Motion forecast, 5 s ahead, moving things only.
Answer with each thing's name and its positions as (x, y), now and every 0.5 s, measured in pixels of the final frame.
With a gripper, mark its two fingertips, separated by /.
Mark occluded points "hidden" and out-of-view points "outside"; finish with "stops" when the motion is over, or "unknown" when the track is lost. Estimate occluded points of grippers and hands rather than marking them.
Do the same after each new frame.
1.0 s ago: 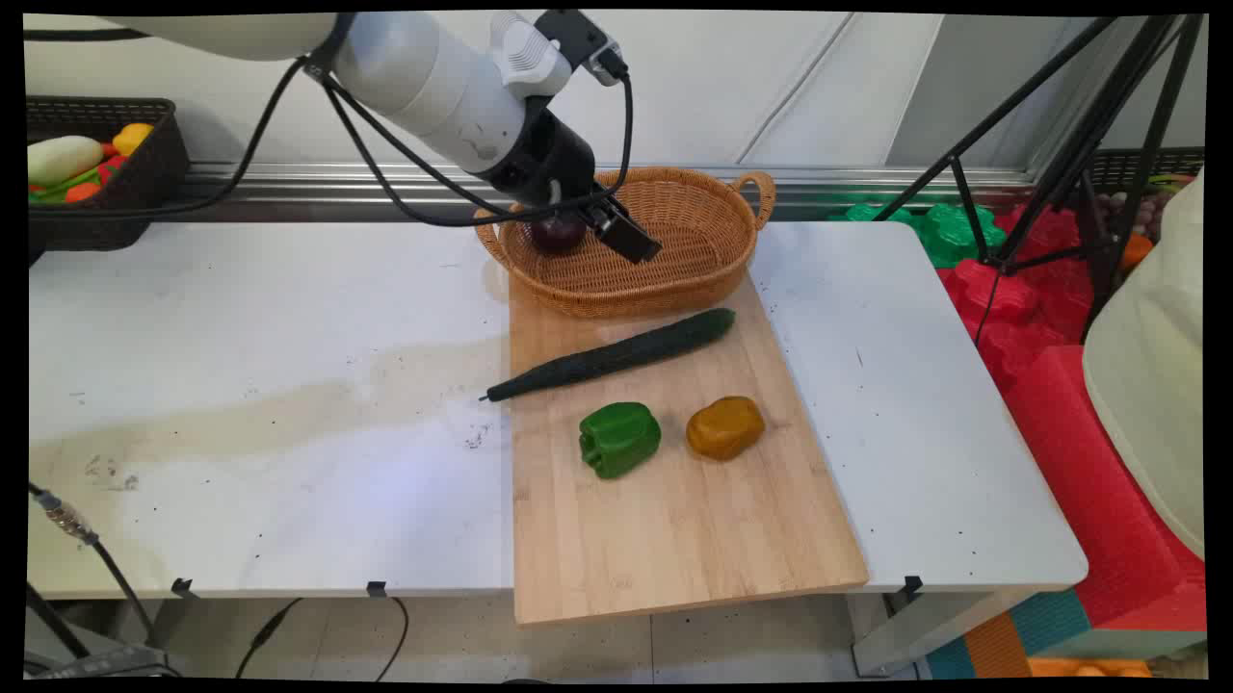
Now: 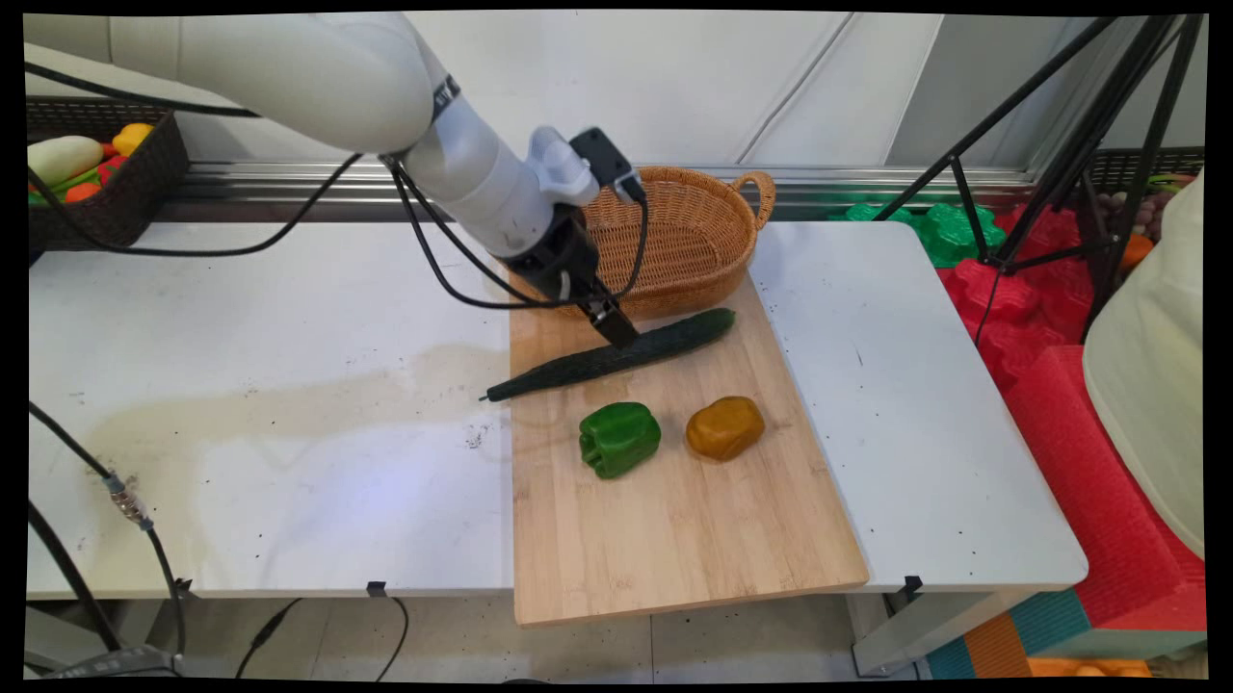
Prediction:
dark green cucumber: (616, 356) (616, 356) (616, 356) (621, 345) (635, 312) (649, 280) (661, 225) (654, 159) (646, 132) (640, 138) (639, 183)
black robot gripper: (628, 341)/(613, 308) (629, 366)/(613, 333) (635, 385)/(617, 350) (637, 380)/(620, 346) (640, 344)/(626, 314) (643, 307)/(632, 283) (648, 250)/(639, 229) (639, 184)/(631, 164) (627, 158)/(623, 136) (617, 163)/(619, 140) (612, 202)/(620, 179)

